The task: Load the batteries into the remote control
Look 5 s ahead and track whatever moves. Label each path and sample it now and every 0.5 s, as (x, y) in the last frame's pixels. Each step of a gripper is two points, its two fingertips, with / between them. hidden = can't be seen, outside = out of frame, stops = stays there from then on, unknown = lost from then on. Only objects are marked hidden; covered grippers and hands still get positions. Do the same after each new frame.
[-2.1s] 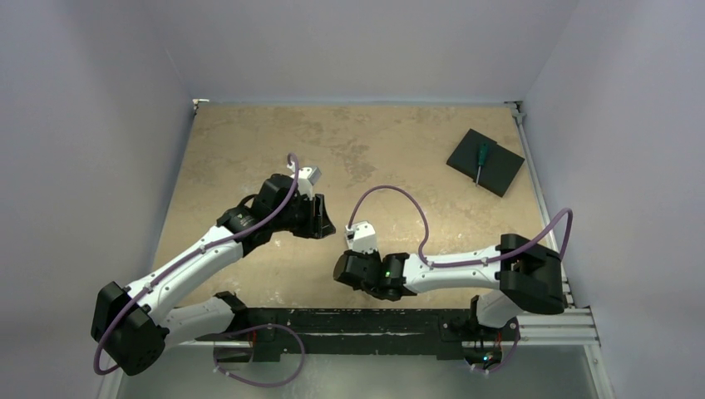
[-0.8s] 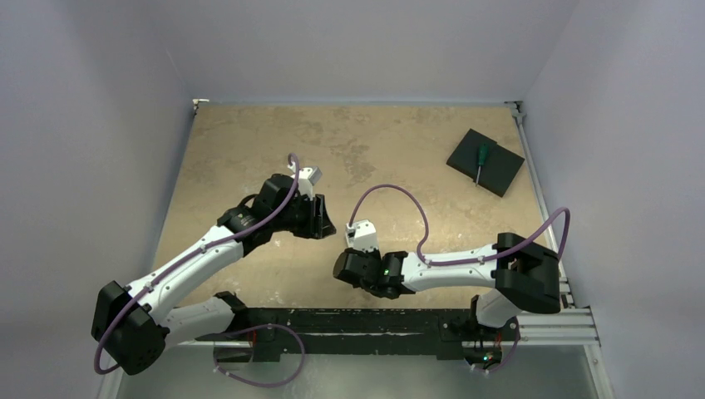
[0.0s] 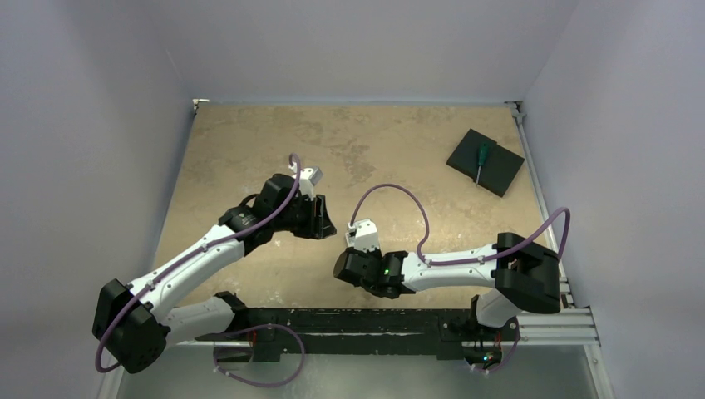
robot's left gripper: (324, 228)/(335, 230) (324, 228)/(335, 230) (332, 228)/(342, 230) (352, 218)/(362, 220) (375, 214)/(385, 216) (383, 220)/(384, 220) (369, 229)/(370, 230) (356, 234)/(357, 234) (346, 239)/(347, 239) (339, 246)/(340, 246) (330, 239)/(339, 240)
robot's right gripper: (357, 269)/(368, 266) (354, 265)/(367, 261) (361, 261)/(375, 257) (370, 265)/(376, 263) (378, 264)/(379, 264) (383, 264)/(383, 264) (386, 267)/(386, 267) (385, 269)/(387, 269) (385, 270)/(391, 268) (384, 267)/(392, 265) (383, 259)/(395, 256)

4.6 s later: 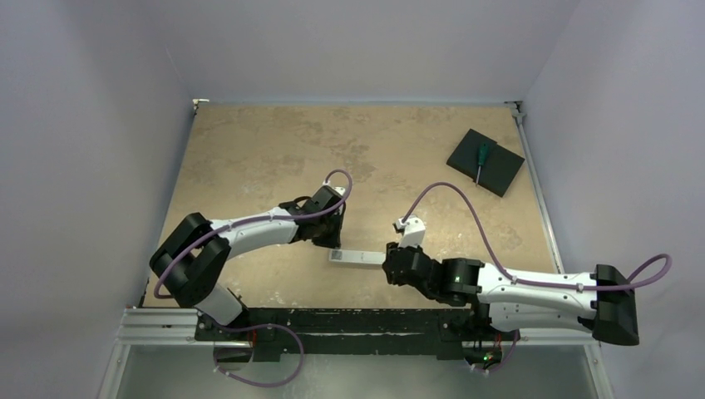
robot's left gripper: (339, 245)/(340, 245) (329, 238)/(338, 239) (321, 250)/(334, 252) (323, 252)/(336, 253) (326, 253)/(339, 254) stops
robot's right gripper: (384, 264)/(392, 262) (381, 260)/(395, 256) (376, 257)/(396, 253) (374, 255)/(394, 253) (372, 254)/(391, 253) (373, 256)/(390, 254) (372, 257)/(387, 255) (373, 256)/(384, 255) (372, 256)/(382, 255) (370, 256)/(383, 255) (366, 256)/(384, 252)

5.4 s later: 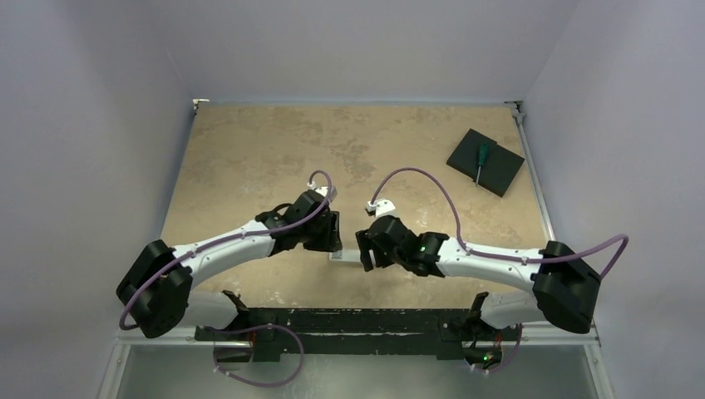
white remote control: (357, 258) (357, 258) (357, 258) (357, 257) (359, 257) (361, 257) (363, 256) (363, 244) stops
robot's left gripper: (328, 245)/(341, 246) (320, 233)/(333, 235) (316, 233)/(329, 234) (315, 232)/(328, 233) (316, 233)/(329, 234) (319, 234)/(331, 235) (321, 238)/(333, 238) (332, 231)/(345, 231) (339, 231)/(350, 231) (345, 229)/(352, 228) (348, 228)/(352, 226)
robot's right gripper: (362, 258)/(384, 249) (352, 266)/(375, 246) (350, 267)/(371, 245) (351, 270)/(370, 250) (357, 270)/(371, 256) (365, 274)/(374, 266) (364, 273)/(374, 266) (363, 259)/(372, 255) (364, 256)/(368, 254) (363, 258)/(363, 257) (362, 256)/(361, 259)

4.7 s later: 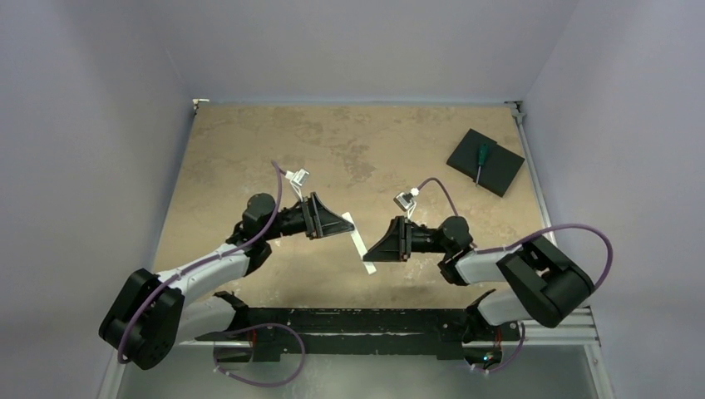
white remote control: (359, 242) (358, 243) (358, 243) (357, 241) (356, 239) (353, 240) (347, 244) stops
robot's right gripper: (364, 256)/(362, 257) (362, 255)/(360, 258) (362, 254)/(360, 257) (362, 255)/(360, 259) (365, 256)/(361, 261) (360, 246)/(368, 237) (372, 240)/(391, 229) (378, 240)/(398, 229) (378, 241)/(398, 233) (379, 238)/(401, 231) (384, 234)/(407, 228)

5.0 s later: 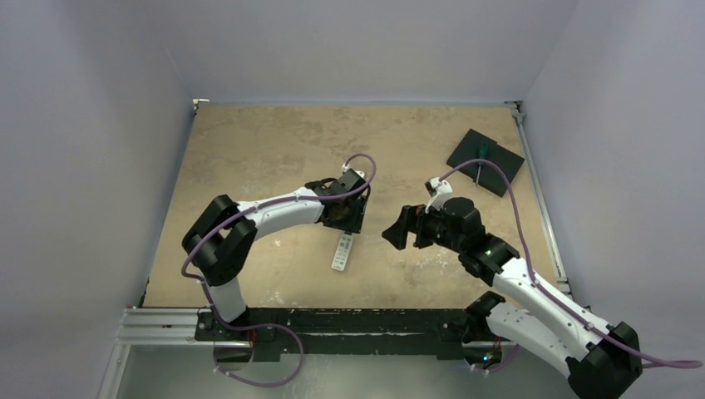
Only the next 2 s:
robot's left gripper: (341, 226)/(357, 230) (335, 213)/(353, 217) (319, 195)/(341, 199) (296, 184)/(329, 191) (277, 178)/(313, 185)
robot's right gripper: (384, 233)/(407, 227) (385, 225)/(410, 219) (393, 204)/(421, 197) (407, 183)/(439, 175) (412, 183)/(445, 174)

